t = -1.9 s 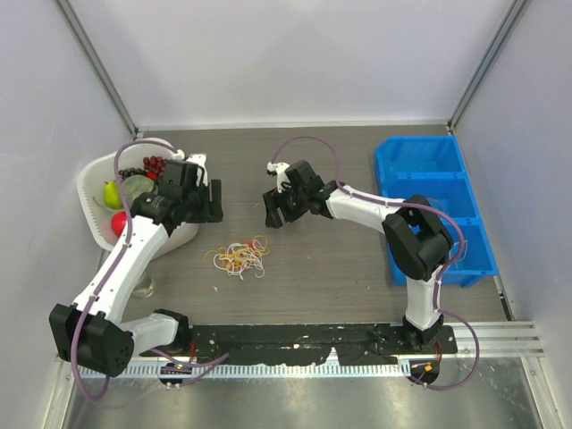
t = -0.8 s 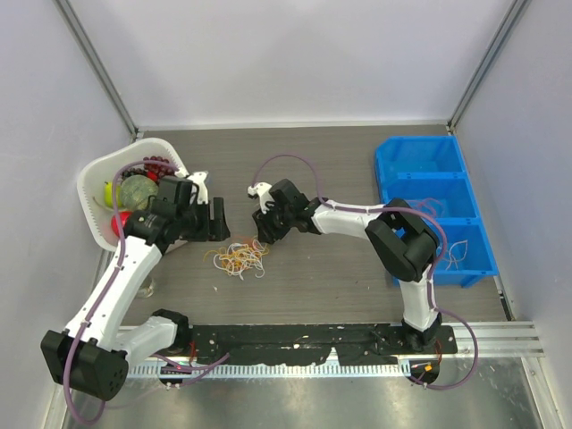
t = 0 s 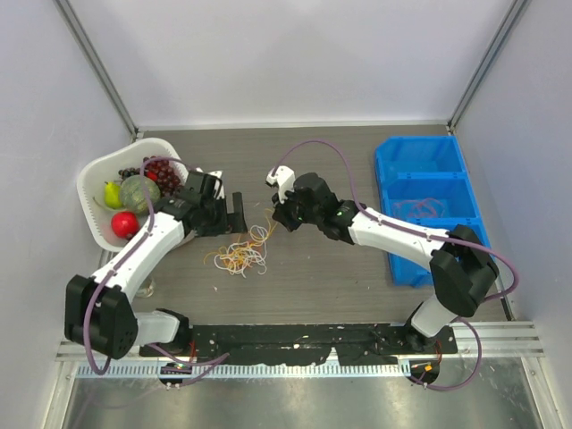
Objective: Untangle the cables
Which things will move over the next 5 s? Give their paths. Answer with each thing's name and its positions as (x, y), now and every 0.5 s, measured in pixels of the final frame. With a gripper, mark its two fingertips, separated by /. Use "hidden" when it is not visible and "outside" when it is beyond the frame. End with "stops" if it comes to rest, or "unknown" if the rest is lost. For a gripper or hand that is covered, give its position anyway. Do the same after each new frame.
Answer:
yellow cable: (254, 240) (254, 244) (299, 170) hidden (431, 198) (435, 226) (440, 257) (437, 261) hidden hidden hidden
robot's left gripper: (217, 234)/(247, 230) (242, 234)/(268, 235) (232, 243)/(254, 245) (229, 242)/(251, 244) (226, 234)/(249, 238) (224, 234)/(249, 238) (221, 233)/(249, 237) (218, 238)/(245, 242) (219, 248)/(241, 251) (226, 247)/(245, 250) (231, 247)/(249, 249)
robot's right gripper: (275, 217)/(275, 217) (274, 218)/(274, 218) (315, 153)/(315, 153) (451, 154)/(451, 154) (470, 198)/(470, 198) (480, 254)/(480, 254) (449, 237)/(467, 250) (310, 197)/(327, 189) (258, 237)/(266, 228) (259, 256)/(265, 247) (254, 262)/(259, 253)

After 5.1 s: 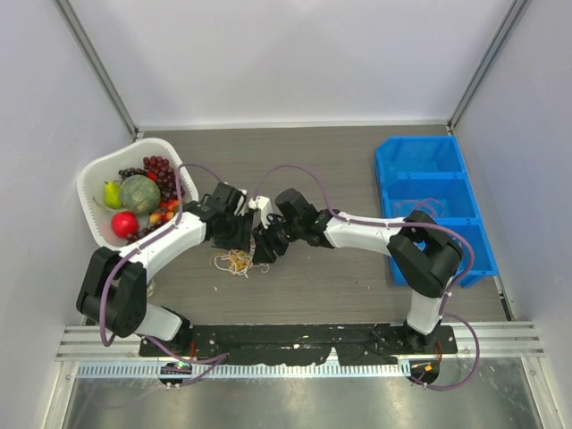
yellow cable: (234, 260) (234, 260) (236, 260) (238, 259) (243, 252) (255, 245) (262, 244) (259, 245) (261, 245) (259, 238) (245, 210)
orange cable: (245, 253) (245, 253) (247, 254) (251, 256) (258, 252) (262, 241) (256, 238) (256, 240) (256, 239) (256, 242) (253, 254)
white cable: (243, 259) (243, 259) (245, 255) (253, 238) (267, 213) (278, 216) (288, 241) (287, 238) (288, 240) (287, 246) (285, 258)
robot's left gripper: (231, 248)/(249, 249) (231, 251)/(249, 252) (236, 257)/(259, 256) (237, 259)/(260, 256) (252, 242)/(272, 237) (242, 238)/(264, 235) (236, 216)/(256, 217) (240, 240)/(261, 237) (246, 249)/(257, 246) (247, 225)/(247, 225) (237, 167)/(237, 167)
robot's right gripper: (254, 262)/(259, 253) (255, 267)/(258, 262) (262, 250)/(263, 249) (285, 191)/(285, 191) (311, 127)/(311, 127) (307, 131)/(307, 131) (309, 189)/(309, 189) (317, 182)/(317, 182) (313, 189)/(313, 189) (288, 207)/(314, 197) (252, 239)/(266, 229)

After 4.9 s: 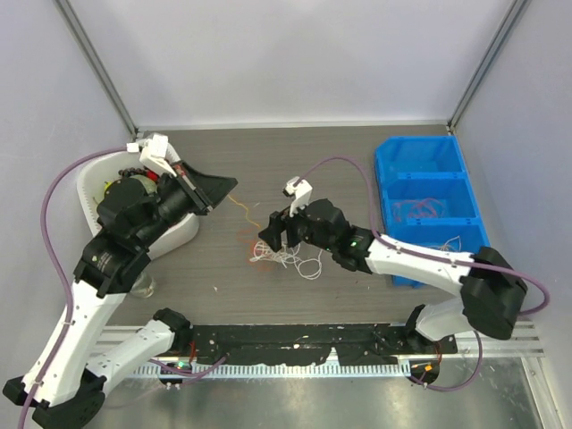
yellow cable: (254, 223) (226, 182) (223, 233) (250, 214) (253, 210) (251, 236) (262, 204) (255, 231) (277, 210) (388, 215) (412, 228)
orange cable: (255, 249) (250, 263) stops
robot's left gripper: (237, 179)/(237, 178) (199, 127)/(200, 127) (198, 121)/(199, 121) (235, 138)/(235, 138) (244, 141)/(244, 141) (242, 144)/(242, 144) (243, 145)/(243, 145) (243, 146)/(244, 146) (227, 159)/(238, 159) (235, 214)/(255, 210) (249, 216)/(265, 212)
robot's right gripper: (260, 235)/(278, 222) (263, 247)/(280, 240) (270, 228)/(292, 215) (254, 237)/(268, 214) (260, 222)/(279, 202) (240, 243)/(248, 226) (272, 223)/(292, 204) (249, 237)/(260, 218) (272, 216)/(272, 216) (400, 203)/(401, 203) (457, 221)/(457, 221)

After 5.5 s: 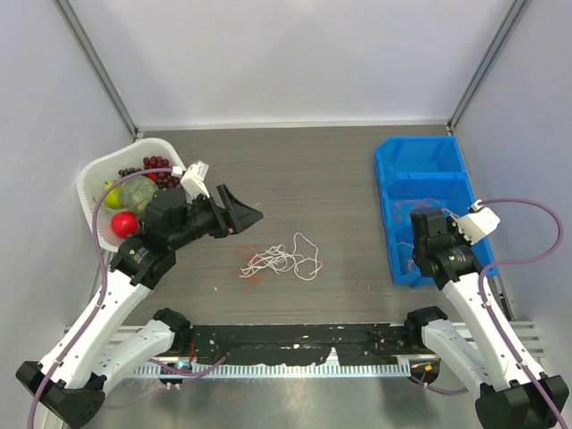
yellow cable: (429, 237) (425, 246) (422, 255) (422, 256) hidden hidden hidden hidden hidden (422, 256) (422, 256)
orange cable: (250, 264) (250, 264) (250, 264) (250, 264) (250, 264) (250, 264) (238, 256) (204, 234) (176, 234) (201, 223) (206, 234)
robot's left gripper: (245, 217)/(262, 213) (246, 223)/(263, 219) (256, 243)/(267, 240) (243, 262)/(257, 257) (227, 286)/(241, 275) (230, 277)/(239, 268) (236, 269)/(236, 269) (179, 213)/(179, 213) (143, 202)/(144, 202) (175, 195)/(175, 195) (187, 201)/(187, 200)
robot's right gripper: (454, 239)/(454, 239) (442, 238)/(453, 250) (396, 211)/(408, 218) (272, 261)/(281, 258) (265, 261)/(274, 259) (268, 262)/(277, 259) (271, 258)/(281, 256) (282, 255)/(293, 254) (282, 255)/(293, 252) (267, 241)/(278, 232) (223, 254)/(230, 239)

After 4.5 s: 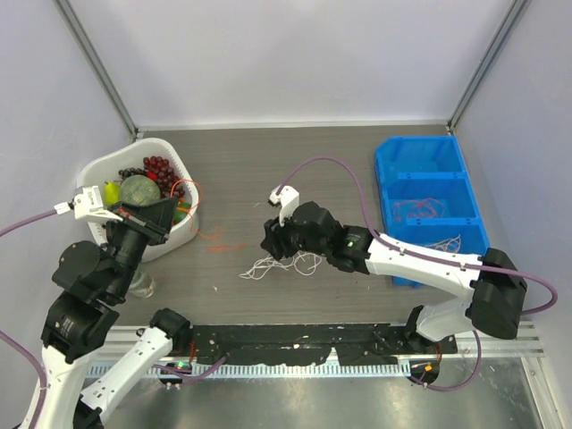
orange cable: (204, 222) (206, 235) (207, 227) (211, 224) (222, 228) (243, 231) (277, 215) (379, 168) (432, 187) (421, 201) (422, 207)
robot's left gripper: (176, 196)/(177, 195) (187, 201)/(187, 200) (191, 202)/(191, 202) (197, 203)/(197, 203) (199, 205)/(199, 205) (234, 227)/(235, 226) (226, 230)/(242, 224) (218, 232)/(238, 226) (221, 237)/(241, 232) (226, 239)/(246, 233) (245, 257)/(262, 251)
robot's right gripper: (263, 243)/(274, 234) (221, 256)/(227, 240) (215, 253)/(221, 237) (214, 248)/(220, 233) (223, 244)/(223, 244) (243, 218)/(244, 218) (276, 191)/(276, 191) (382, 140)/(383, 140) (427, 169)/(427, 169) (429, 186)/(439, 195) (378, 182)/(393, 187)

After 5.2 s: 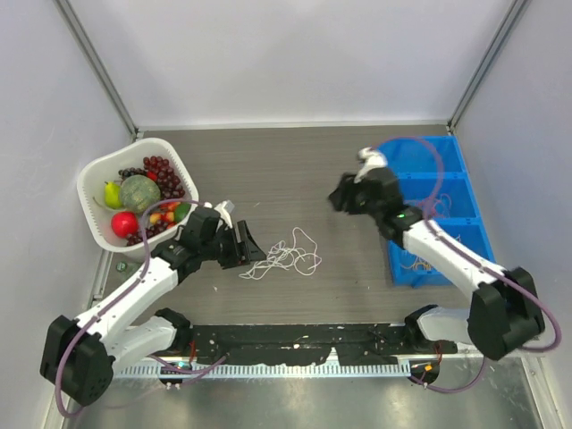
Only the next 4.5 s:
white cable: (283, 257) (283, 257) (283, 259) (283, 259) (282, 259) (282, 259) (282, 259) (285, 254) (282, 249) (281, 241)
robot's left gripper: (250, 261)/(265, 256) (253, 265)/(265, 264) (266, 264)/(269, 264) (264, 234)/(264, 234) (242, 204)/(242, 204) (236, 205)/(236, 205) (259, 254)/(274, 251) (256, 250)/(276, 247) (252, 245)/(276, 240) (264, 240)/(281, 240)
robot's right gripper: (329, 199)/(344, 198) (279, 251)/(287, 247) (285, 257)/(292, 254) (287, 253)/(295, 251) (286, 248)/(296, 246) (283, 227)/(293, 221) (293, 242)/(304, 241) (284, 232)/(284, 232) (272, 212)/(272, 212) (271, 214)/(271, 214)

